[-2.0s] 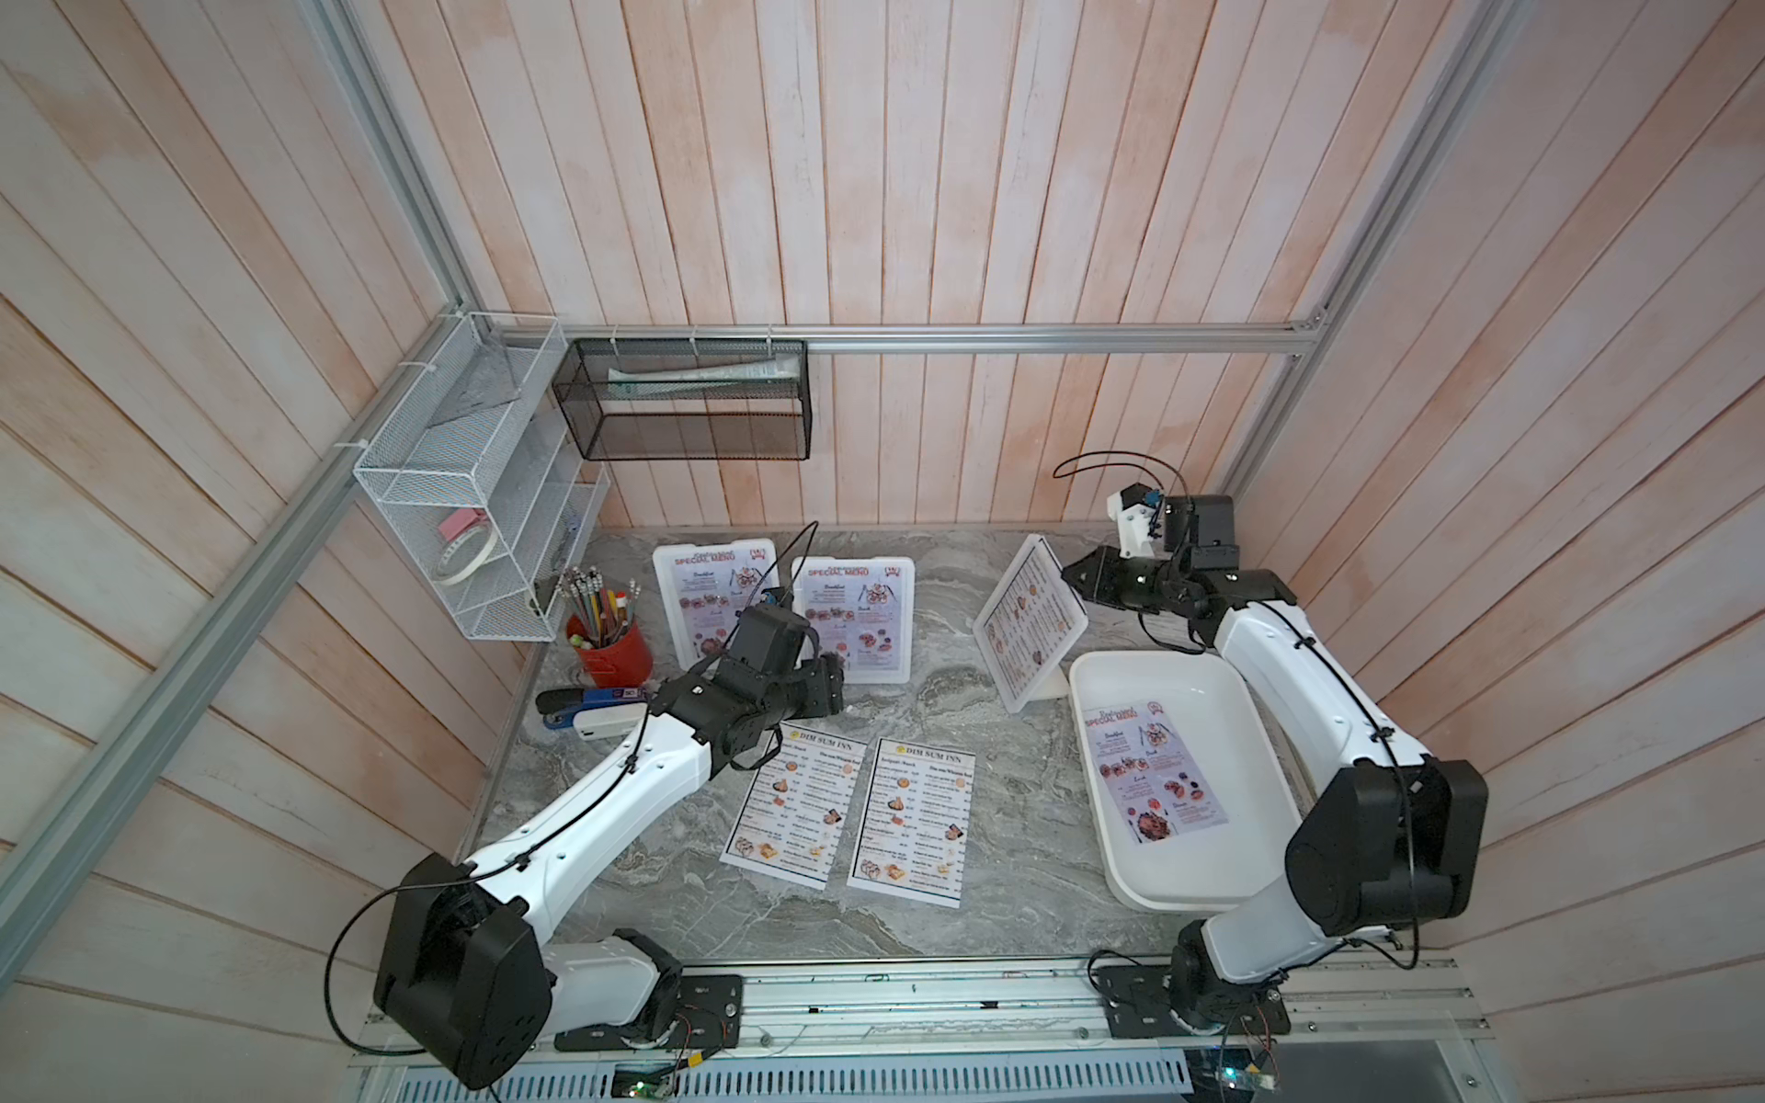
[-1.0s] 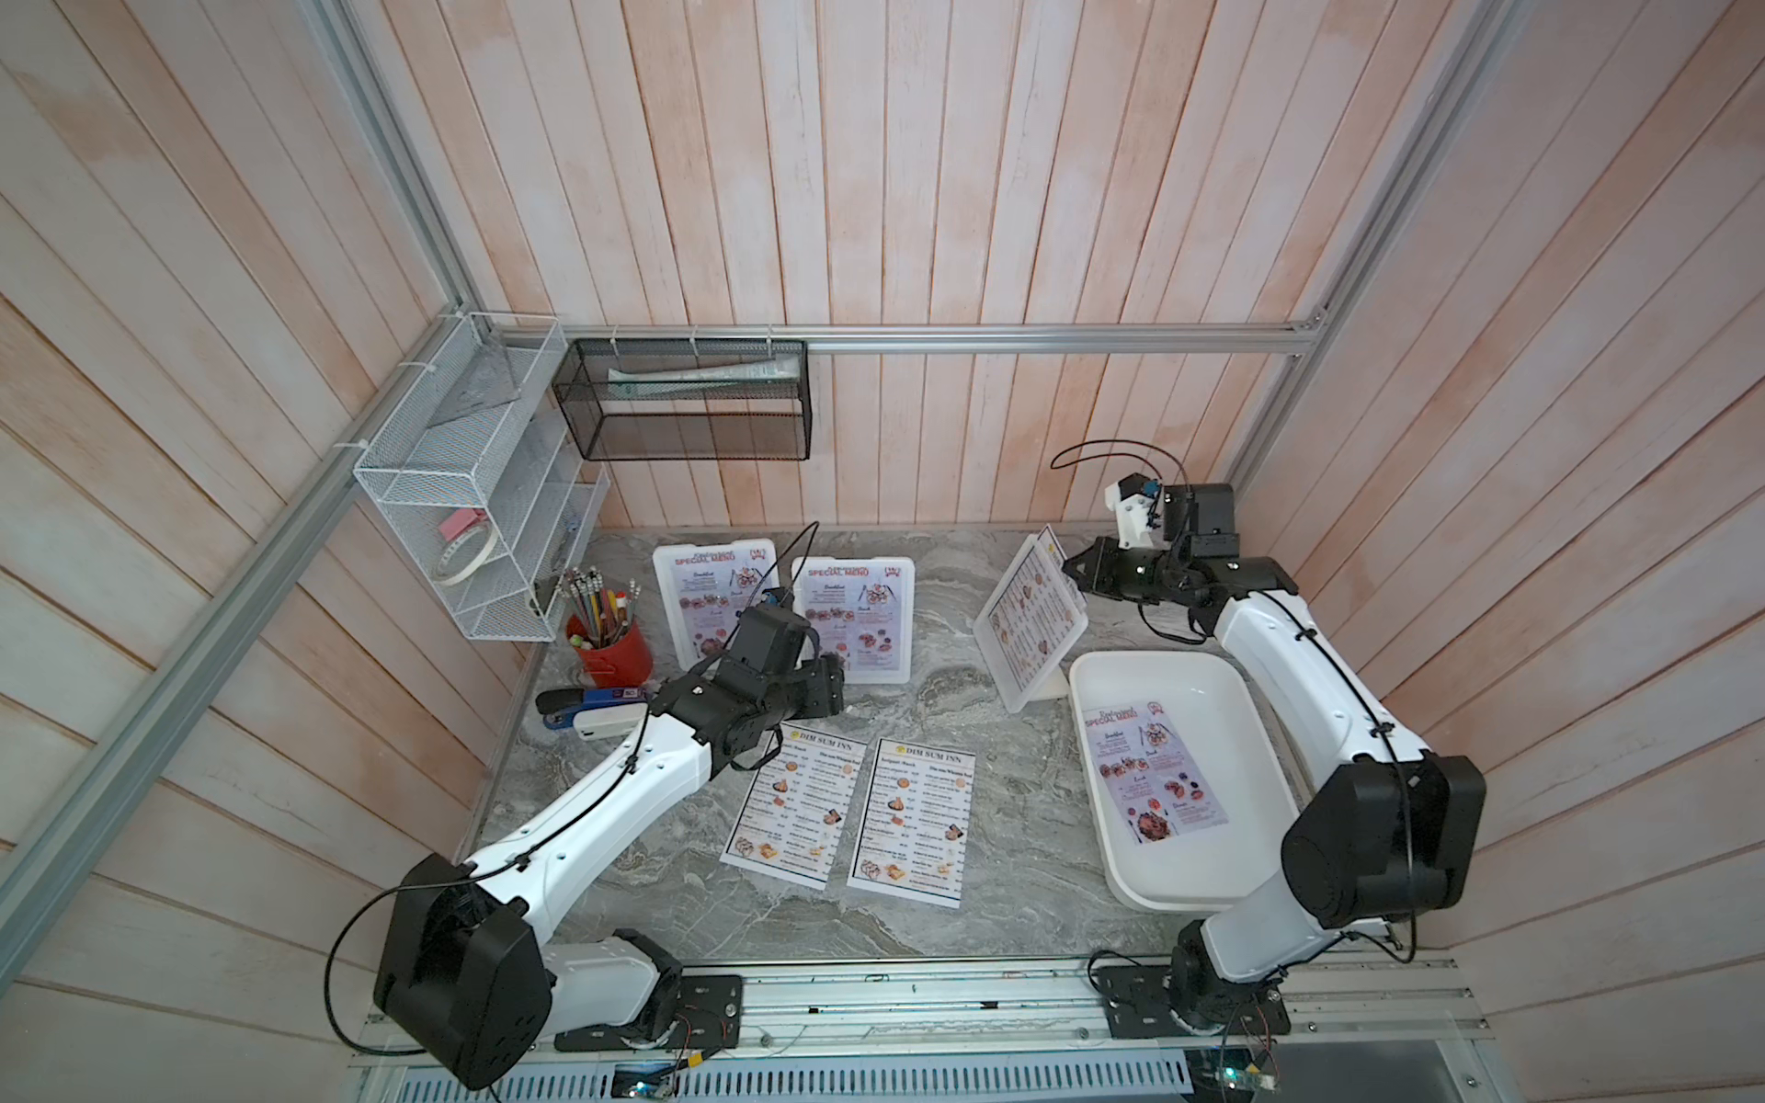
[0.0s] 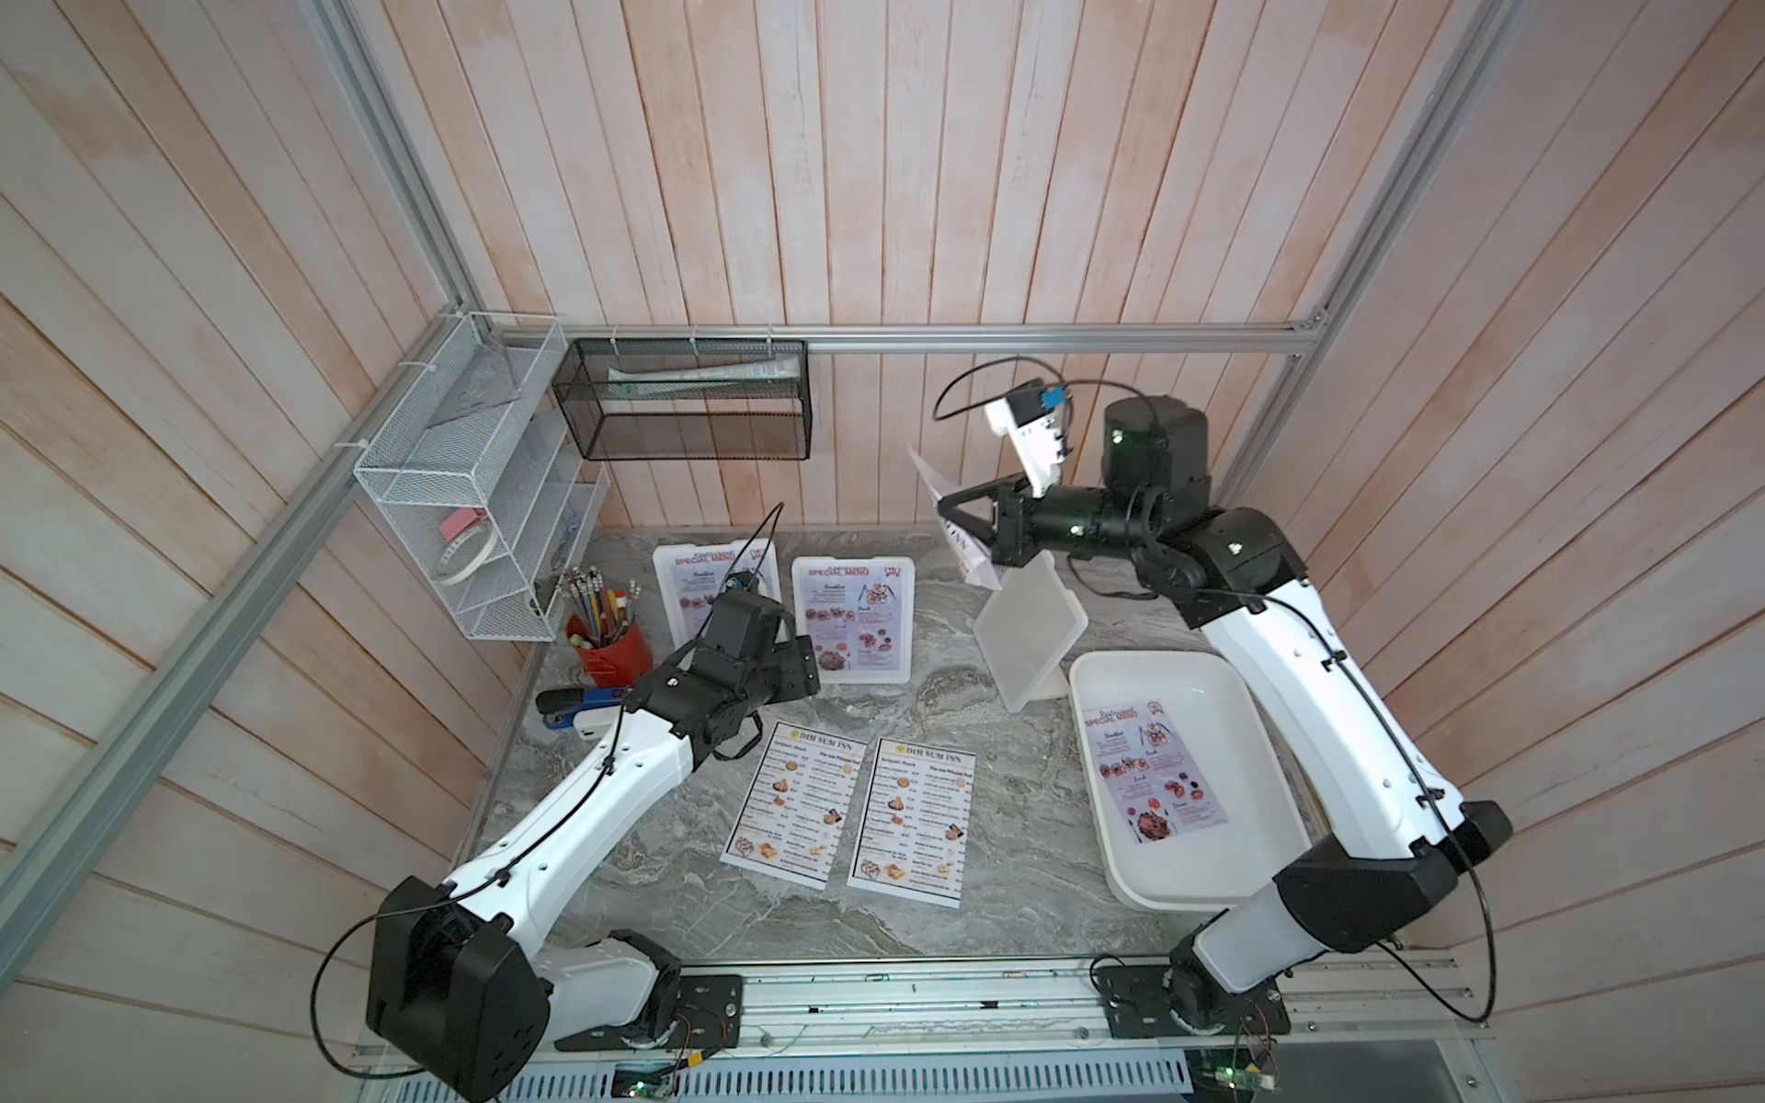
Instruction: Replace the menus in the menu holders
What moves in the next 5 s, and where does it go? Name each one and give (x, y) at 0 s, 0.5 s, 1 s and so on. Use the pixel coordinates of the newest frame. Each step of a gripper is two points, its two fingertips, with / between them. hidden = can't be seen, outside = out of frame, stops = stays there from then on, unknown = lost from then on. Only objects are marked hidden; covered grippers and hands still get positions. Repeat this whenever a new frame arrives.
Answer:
white menu sheet with food list: (957, 521) (824, 719) (852, 833) stops
pink special menu sheet: (1153, 769) (1153, 769) (1153, 769) (1153, 769) (1153, 769) (1153, 769) (1153, 769) (1134, 760) (1117, 754) (1110, 753) (1103, 748)
robot's left gripper: (755, 665)/(810, 656) (671, 675)/(729, 653) (674, 676)/(731, 653) (703, 675)/(760, 659) (840, 674)/(898, 680) (963, 742)/(1018, 757) (1007, 761)/(1059, 776) (1040, 759)/(1090, 773) (1057, 744)/(1103, 753) (1071, 747)/(1095, 750) (1085, 750)/(1090, 750)
robot's right gripper: (936, 511)/(936, 511) (837, 691)/(837, 691) (865, 757)/(865, 757) (883, 676)/(897, 665) (1089, 621)/(1125, 628) (1170, 718)/(1204, 747) (1169, 739)/(1204, 768) (1135, 736)/(1164, 761) (1114, 739)/(1138, 764) stops

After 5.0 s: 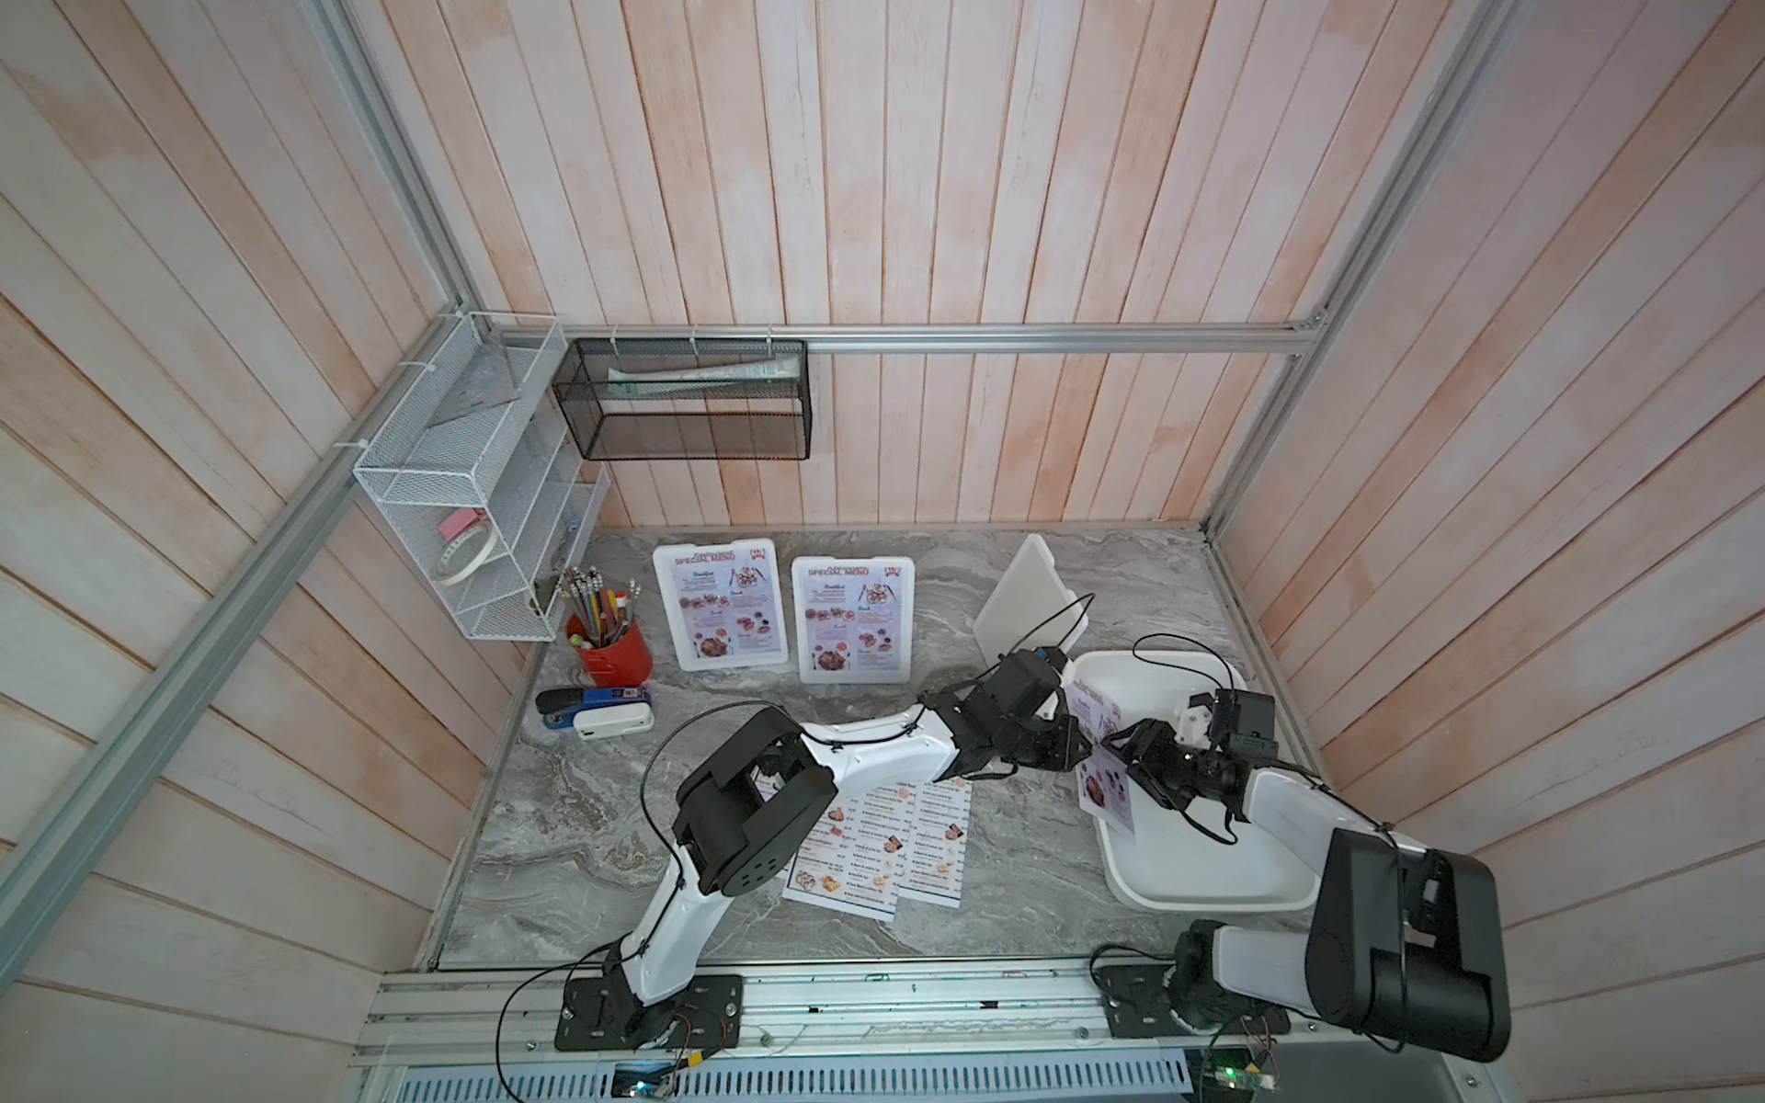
pink special menu sheet: (1106, 753) (1057, 687) (1009, 621) (976, 605) (950, 606) (939, 607) (944, 621) (940, 616) (963, 607) (973, 609) (1004, 573)
robot's left gripper: (1084, 749)/(1091, 750) (1089, 745)/(1089, 745) (1049, 641)/(1049, 641) (913, 582)/(913, 582) (925, 593)/(925, 593) (927, 600)/(927, 600) (930, 612)/(930, 612) (923, 618)/(923, 618) (920, 625)/(923, 626) (919, 624)/(923, 625) (906, 616)/(938, 618)
robot's right gripper: (1106, 743)/(1127, 770) (1129, 695)/(1154, 720) (1160, 598)/(1183, 615) (1033, 623)/(1038, 623) (985, 646)/(988, 645) (976, 650)/(977, 648) (967, 646)/(963, 640) (973, 631)/(965, 624) (993, 617)/(983, 605) (997, 601)/(996, 600) (1021, 563)/(1021, 563)

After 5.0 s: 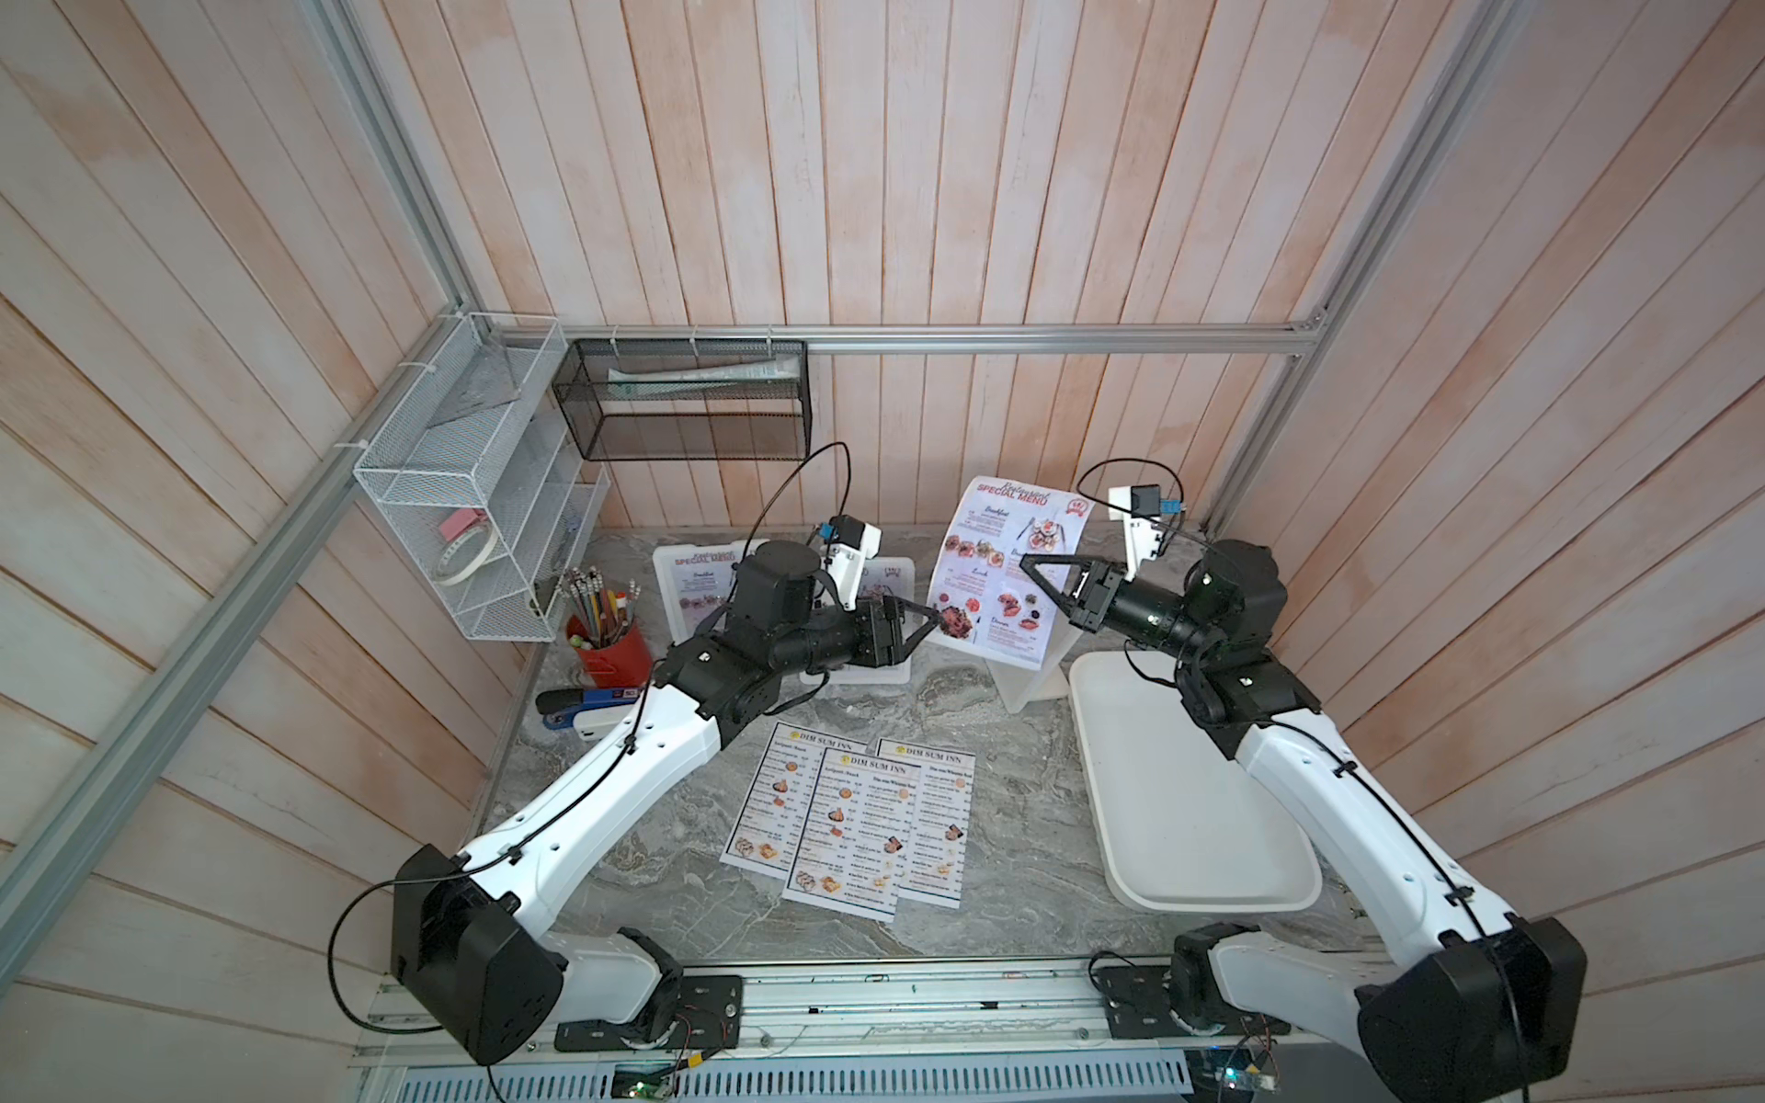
pink special menu sheet: (1007, 571) (1078, 554) (1150, 538) (1147, 544) (1144, 549) (1144, 549) (1150, 540) (1147, 545) (1144, 549) (1131, 554) (1109, 554)
robot's right gripper: (1026, 558)/(1026, 558) (1169, 514)/(1169, 514) (1165, 526)/(1165, 526) (1159, 533)/(1159, 533) (1158, 535)/(1158, 535) (1158, 538)/(1158, 538) (1164, 533)/(1164, 533) (1163, 536)/(1163, 536) (1157, 539)/(1157, 539) (1144, 541)/(1144, 541) (1118, 541)/(1118, 541)

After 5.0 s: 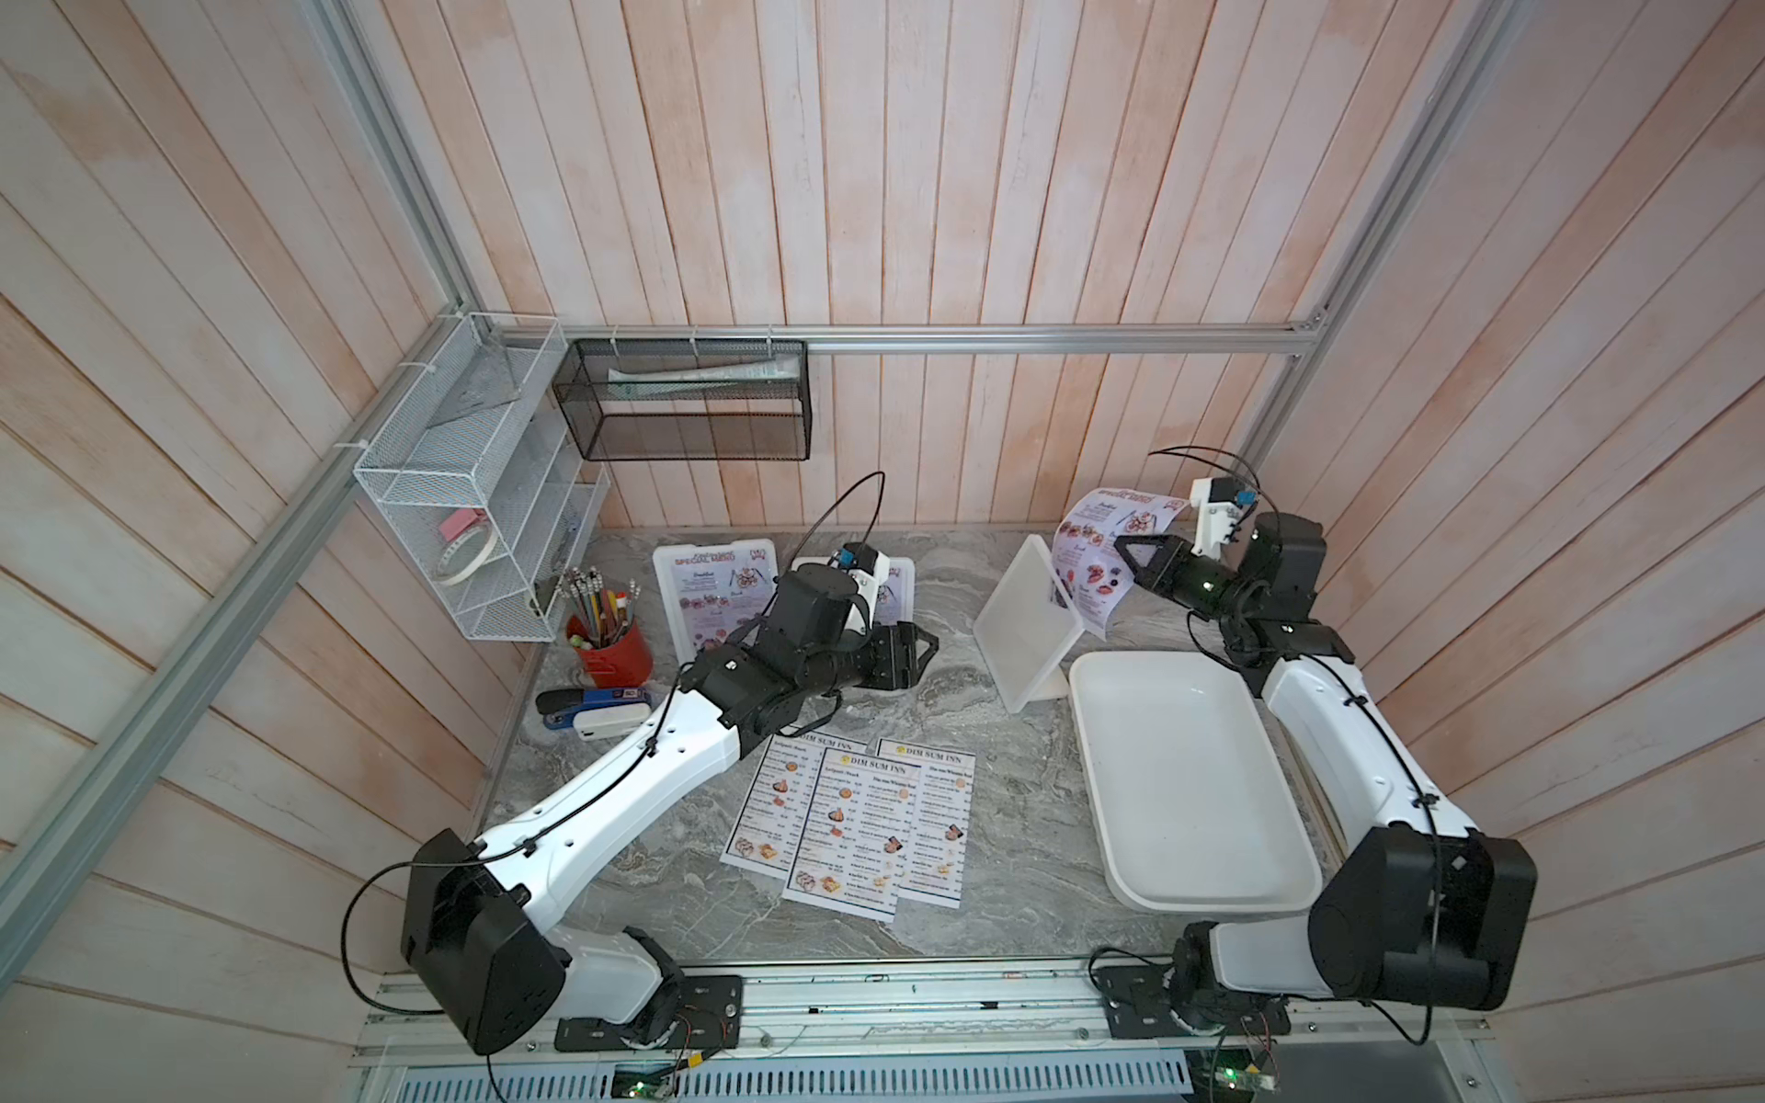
pink special menu sheet: (1109, 554) (1099, 538) (1089, 522) (1089, 520) (1092, 524) (1087, 538) (1075, 553) (1063, 567) (1054, 580) (1050, 591) (1045, 601)
robot's right gripper: (1118, 541)/(1118, 541) (1104, 531)/(1104, 531) (1099, 513)/(1099, 513) (1089, 521)/(1089, 521) (1101, 528)/(1103, 528) (1096, 542)/(1098, 542) (1086, 562)/(1094, 562) (1095, 543)/(1097, 543) (1079, 579)/(1086, 580) (1098, 565)/(1098, 565) (1088, 593)/(1091, 593)

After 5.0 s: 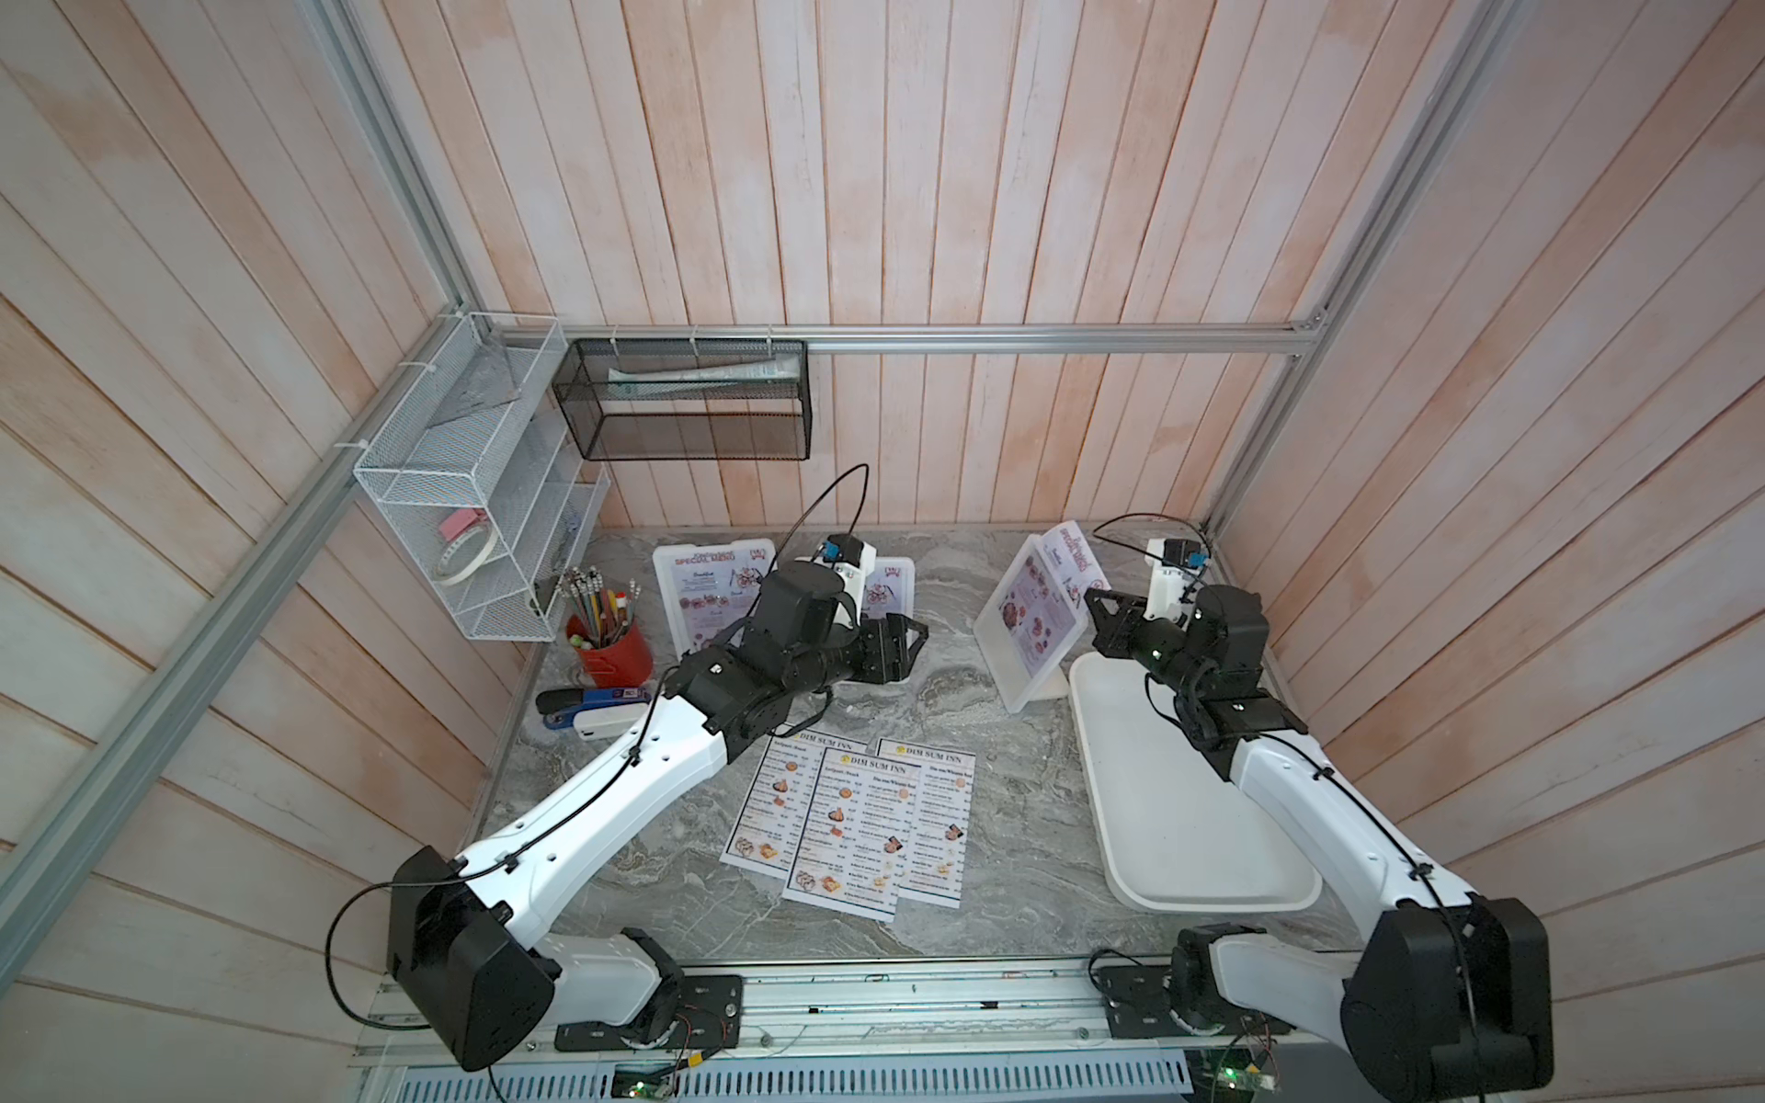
robot's right gripper: (1088, 593)/(1091, 593) (1092, 575)/(1099, 577) (1118, 524)/(1123, 526) (1094, 538)/(1099, 540) (1066, 547)/(1070, 549) (1063, 570)/(1069, 572) (1083, 518)/(1091, 519) (1069, 552)/(1075, 552) (1068, 574)/(1074, 574) (1070, 557)/(1091, 559) (1071, 603)/(1100, 608)

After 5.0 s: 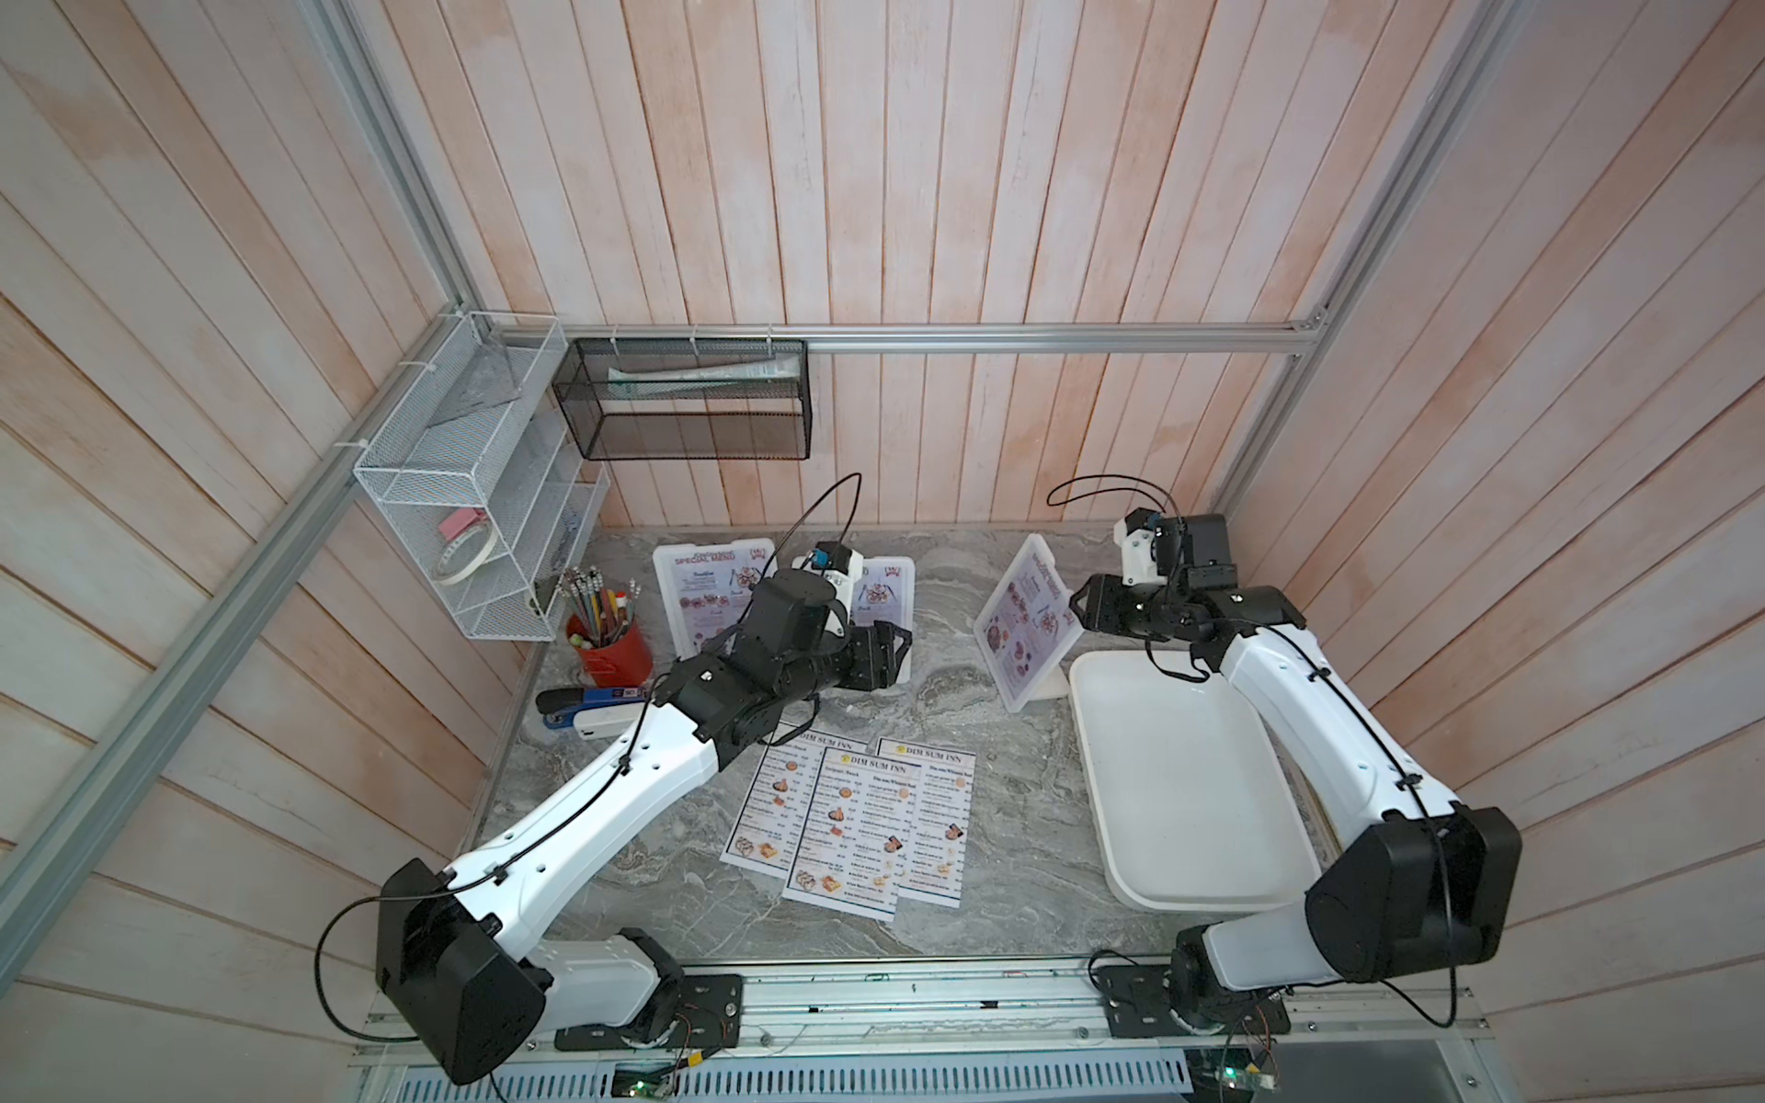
pink special menu sheet: (1029, 623) (1018, 625) (994, 618) (978, 612) (979, 612) (991, 607) (1003, 602) stops
translucent white menu holder: (1029, 623) (1018, 625) (994, 618) (978, 612) (979, 612) (991, 607) (1003, 602) stops
robot's left gripper: (862, 635)/(909, 638) (864, 630)/(911, 634) (863, 622)/(911, 626) (856, 624)/(905, 627) (819, 640)/(868, 641) (809, 646)/(859, 647) (803, 647)/(853, 647) (716, 657)/(781, 645) (630, 704)/(701, 688) (634, 679)/(702, 668) (633, 675)/(702, 664)
robot's right gripper: (1071, 603)/(1100, 608) (1055, 607)/(1064, 608) (1031, 595)/(1035, 594) (1017, 564)/(1040, 560) (1021, 629)/(1050, 635) (1030, 617)/(1059, 629) (1047, 587)/(1075, 598) (1075, 589)/(1107, 600) (1128, 641)/(1187, 656) (1151, 664)/(1214, 680) (1132, 673)/(1198, 681)

